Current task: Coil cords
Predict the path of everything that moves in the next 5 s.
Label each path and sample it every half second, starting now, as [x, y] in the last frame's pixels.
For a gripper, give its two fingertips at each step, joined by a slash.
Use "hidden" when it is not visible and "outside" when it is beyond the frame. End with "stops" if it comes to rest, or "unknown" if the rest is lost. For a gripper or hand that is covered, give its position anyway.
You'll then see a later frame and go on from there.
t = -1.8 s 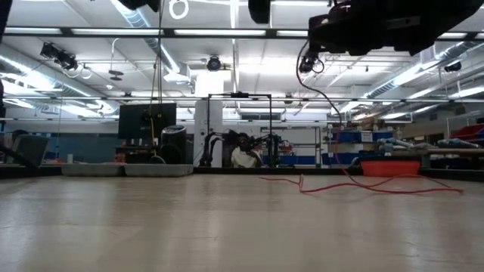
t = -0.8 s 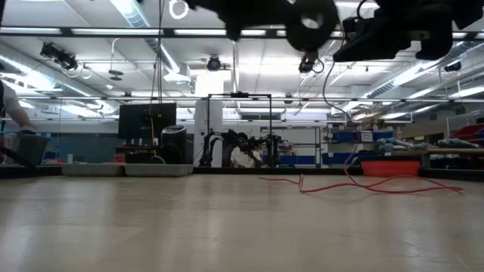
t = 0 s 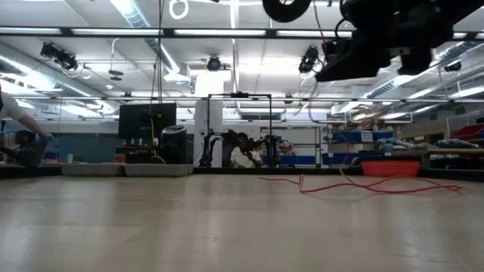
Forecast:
red cord: [345, 160] [332, 156] [325, 155] [321, 154] [312, 161] [316, 153] stops
black ring-shaped spool: [286, 2] hidden hidden hidden hidden hidden [327, 13] [321, 27] [321, 21] [321, 26] hidden
robot's left gripper: outside outside outside outside outside outside [313, 6]/[313, 6] [308, 25]/[308, 25] [310, 17]/[310, 17] [307, 17]/[308, 17] [293, 26]/[301, 21]
robot's right gripper: [319, 79]/[319, 79] [286, 69]/[286, 69] [281, 57]/[281, 57] [285, 36]/[285, 36] [292, 38]/[285, 33] [325, 60]/[319, 56] [352, 7]/[345, 11] [335, 4]/[328, 9] [323, 13]/[319, 16] [321, 19]/[321, 19] outside

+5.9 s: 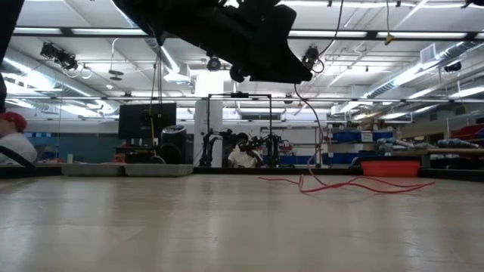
red cord: [318, 148] [318, 148] [318, 148] [317, 148] [309, 147] [315, 141] [328, 135] [331, 137] [334, 139] [342, 138] [352, 135]
black ring-shaped spool: hidden hidden hidden hidden [350, 11] [347, 23] [337, 36] [320, 34] [303, 32] [301, 24] [308, 11]
robot's left gripper: [302, 78]/[311, 76] [293, 101]/[302, 97] [298, 82]/[307, 79] [297, 86]/[298, 86] [278, 78]/[278, 78] [279, 29]/[279, 29] [279, 9]/[279, 9] outside outside [311, 22]/[311, 22] [308, 22]/[310, 21]
robot's right gripper: outside outside outside outside outside [342, 21]/[342, 21] [341, 30]/[341, 30] [333, 40]/[333, 40] [305, 29]/[305, 29] [304, 0]/[304, 0] outside

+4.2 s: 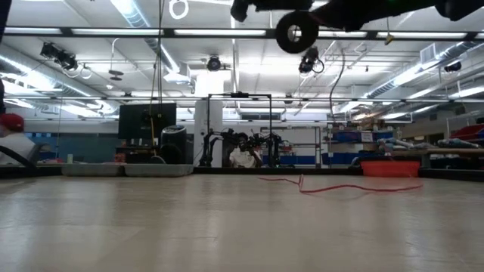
red cord: [336, 140] [346, 137] [357, 133] [349, 137] [330, 145] [310, 153] [311, 149] [316, 141] [306, 149] [324, 151] [330, 151]
black ring-shaped spool: [296, 32] [303, 19] [310, 6] [318, 5] [326, 12] [333, 20] [334, 21] [333, 21] [321, 15] [327, 11] [334, 2]
robot's left gripper: [310, 2]/[310, 2] [309, 22]/[309, 22] [311, 29]/[317, 26] [309, 28]/[316, 25] [310, 23]/[316, 22] [299, 32]/[305, 33] [307, 17]/[313, 16] [310, 2]/[316, 0] outside outside outside
robot's right gripper: [301, 20]/[301, 20] outside outside outside [336, 11]/[336, 11] [336, 9]/[336, 9] outside [332, 6]/[332, 6] [325, 2]/[325, 2] [327, 1]/[327, 1] outside

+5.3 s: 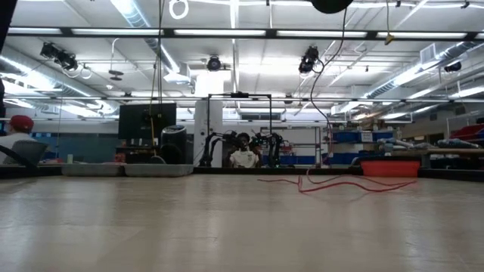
red cord: [330, 151] [330, 151] [322, 151] [324, 147] [327, 145] [327, 144] [327, 144] [325, 143] [324, 143] [325, 144] [331, 147]
black ring-shaped spool: [331, 1] [330, 2] [318, 5] [324, 2] hidden hidden hidden hidden hidden hidden hidden
robot's left gripper: outside outside [306, 13]/[306, 13] outside outside outside outside outside outside [354, 23]/[354, 23] [344, 9]/[344, 9]
robot's right gripper: outside outside outside [366, 19]/[362, 20] [351, 32]/[348, 32] [342, 28]/[340, 28] [355, 16]/[354, 16] [349, 12]/[349, 12] [340, 22]/[340, 22] [346, 26]/[345, 26] [362, 39]/[354, 39]

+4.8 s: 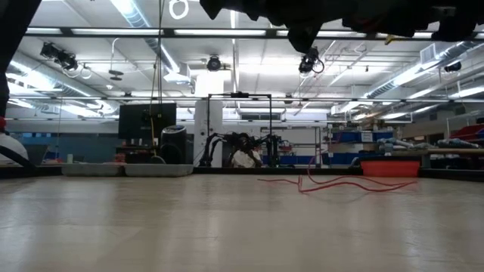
red cord: [325, 144] [339, 153] [353, 162] [360, 167] [357, 165] [336, 146] [331, 146] [322, 145] [317, 148] [320, 150] [326, 149]
black ring-shaped spool: hidden hidden hidden [376, 1] [376, 0] hidden hidden hidden hidden [363, 42] [358, 52]
robot's left gripper: [353, 8]/[353, 8] [336, 11]/[336, 11] outside outside outside outside outside outside outside [361, 32]/[361, 32] [346, 63]/[346, 63]
robot's right gripper: [351, 24]/[345, 23] [391, 78]/[380, 81] [384, 129]/[374, 129] [377, 149]/[368, 147] [362, 146]/[361, 145] [343, 105]/[343, 105] [344, 118]/[344, 118] [331, 97]/[331, 97] [312, 66]/[312, 66] [320, 70]/[320, 70] [341, 77]/[341, 77]

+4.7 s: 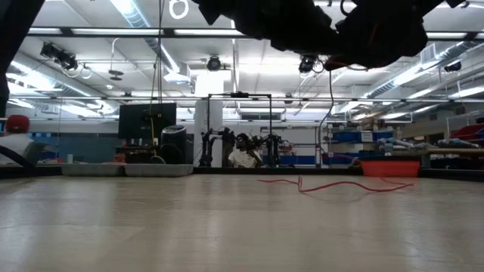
red cord: [321, 150] [329, 149] [337, 148] [347, 144] [353, 143] [356, 144] [359, 145] [381, 143] [430, 135] [442, 131] [442, 130]
black ring-shaped spool: [363, 42] [355, 58] [348, 75] [317, 60] hidden hidden hidden hidden hidden hidden hidden
robot's left gripper: [353, 49]/[353, 49] [338, 75]/[338, 75] [329, 85]/[329, 85] [299, 70]/[299, 70] [276, 67]/[276, 67] [287, 32]/[287, 32] outside outside outside outside outside
robot's right gripper: [327, 68]/[327, 68] [347, 73]/[347, 73] [355, 54]/[355, 54] [384, 58]/[384, 58] [414, 67]/[414, 67] [433, 73]/[433, 73] [382, 49]/[382, 49] [353, 59]/[349, 61] [375, 53]/[366, 58] [371, 51]/[362, 57] [369, 63]/[361, 69]

